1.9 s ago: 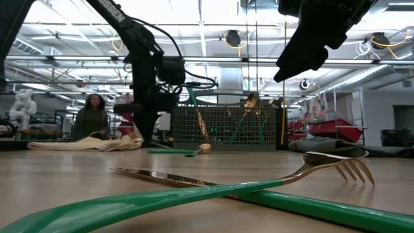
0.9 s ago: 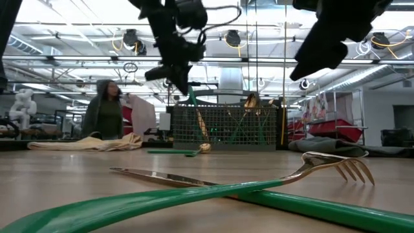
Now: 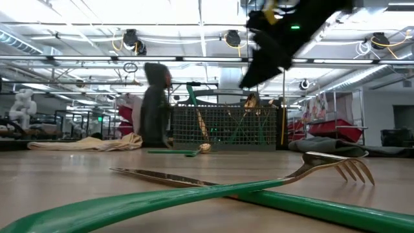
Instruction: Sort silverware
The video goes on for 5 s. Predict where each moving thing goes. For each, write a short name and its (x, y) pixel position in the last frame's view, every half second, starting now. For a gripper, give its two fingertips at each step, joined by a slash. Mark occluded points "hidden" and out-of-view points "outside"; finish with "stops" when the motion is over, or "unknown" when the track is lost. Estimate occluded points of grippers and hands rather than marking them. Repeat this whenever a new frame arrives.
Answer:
green-handled gold fork: (181, 146) (181, 146) (181, 146) (181, 146) (181, 146) (181, 146) (183, 146) (186, 146) (190, 147) stops
robot's left gripper: outside outside (117, 40)/(116, 39) (126, 56)/(126, 56) (159, 87)/(159, 87) (166, 117)/(166, 117) (173, 144)/(173, 144) (195, 141)/(195, 141) (189, 114)/(189, 114) (180, 127)/(180, 127) (189, 143)/(189, 143)
robot's right gripper: (237, 87)/(245, 87) (204, 101)/(210, 98) (214, 111)/(214, 111) (220, 123)/(220, 123) (235, 38)/(235, 38) outside outside outside outside outside outside

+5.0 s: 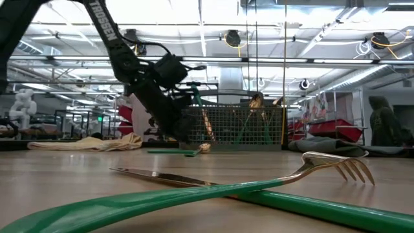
green-handled gold fork: (193, 147) (220, 150) (235, 154) (235, 154) (235, 154) (236, 145) (241, 97) (250, 51) (259, 92) (263, 115) (263, 121)
green-handled gold fork: (199, 151) (232, 153) (282, 157) stops
green-handled gold knife: (194, 152) (198, 153) (209, 154) stops
robot's left gripper: (189, 143)/(189, 143) (225, 146)/(225, 146) (215, 100)/(215, 100) (124, 4)/(124, 4) outside outside outside outside outside outside outside
robot's right gripper: outside outside (271, 36)/(270, 37) (248, 108)/(246, 109) (257, 159)/(252, 157) (262, 174)/(262, 174) (219, 89)/(219, 89) (250, 48)/(250, 48) (260, 80)/(260, 80) (260, 103)/(261, 103) (250, 62)/(254, 68)

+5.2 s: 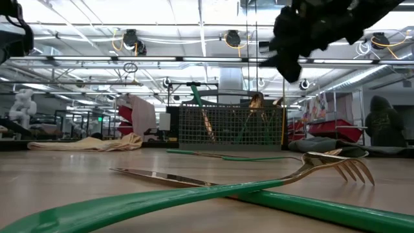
green-handled gold fork: (282, 157) (282, 157) (282, 157) (280, 158) (279, 103) (271, 70) (254, 79) (247, 98) (250, 110) (250, 116) (249, 120)
robot's right gripper: (258, 52)/(257, 64) (259, 115)/(256, 121) (293, 162)/(287, 159) (294, 173)/(293, 173) (283, 105)/(283, 105) (271, 71)/(271, 71) (261, 68)/(261, 68) (258, 84)/(258, 84) (262, 85)/(262, 85) (265, 92)/(264, 91) (266, 87)/(260, 83)

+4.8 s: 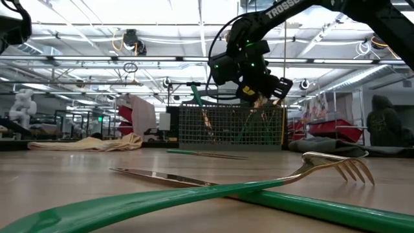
green-handled gold fork: (194, 193) (194, 193) (194, 193) (194, 193) (207, 192) (228, 183) (232, 114) (243, 69) (260, 67) (275, 75) (281, 93)
robot's right gripper: (268, 93)/(262, 91) (266, 69)/(261, 63) (282, 44)/(276, 53) (340, 75)/(302, 91) (335, 150)/(292, 154) (309, 187)/(298, 185) (281, 117)/(281, 117) (250, 66)/(250, 66) (277, 62)/(277, 62) (280, 64)/(280, 64) (294, 78)/(294, 78)

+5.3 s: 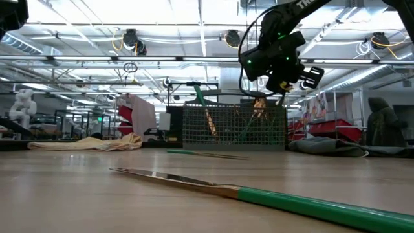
green-handled gold fork: (280, 104) (277, 110) (275, 120) stops
green-handled gold knife: (206, 154) (206, 154) (206, 154) (206, 154) (206, 154) (206, 154) (206, 154) (206, 154) (215, 154) (226, 154) (235, 154)
robot's left gripper: outside outside outside outside (46, 44)/(45, 43) outside outside outside (125, 136)/(126, 136) (144, 78)/(144, 78) outside
robot's right gripper: (290, 80)/(290, 80) (286, 83)/(282, 81) (287, 84)/(277, 79) (276, 66)/(268, 58) (249, 33)/(251, 22) (240, 22)/(244, 12) (240, 22)/(244, 13) (239, 25)/(242, 18) (239, 27)/(242, 20) (242, 68)/(245, 63) (233, 118)/(240, 119)

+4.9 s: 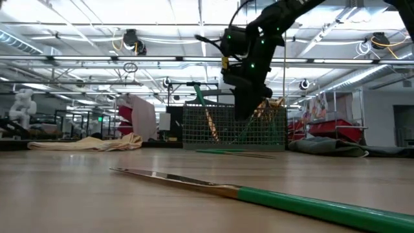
green-handled gold knife: (235, 154) (235, 154) (235, 154) (235, 154) (224, 143) (211, 125) (206, 94) (212, 80) (225, 116) (238, 153) (237, 155)
robot's right gripper: (235, 119)/(242, 120) (226, 136)/(234, 137) (211, 147)/(219, 147) (225, 168)/(229, 167) (221, 159)/(221, 159) (190, 122)/(190, 122) (183, 61)/(183, 61) (206, 63)/(206, 63) (211, 67)/(211, 67) (214, 96)/(218, 97) (236, 124)/(248, 127)

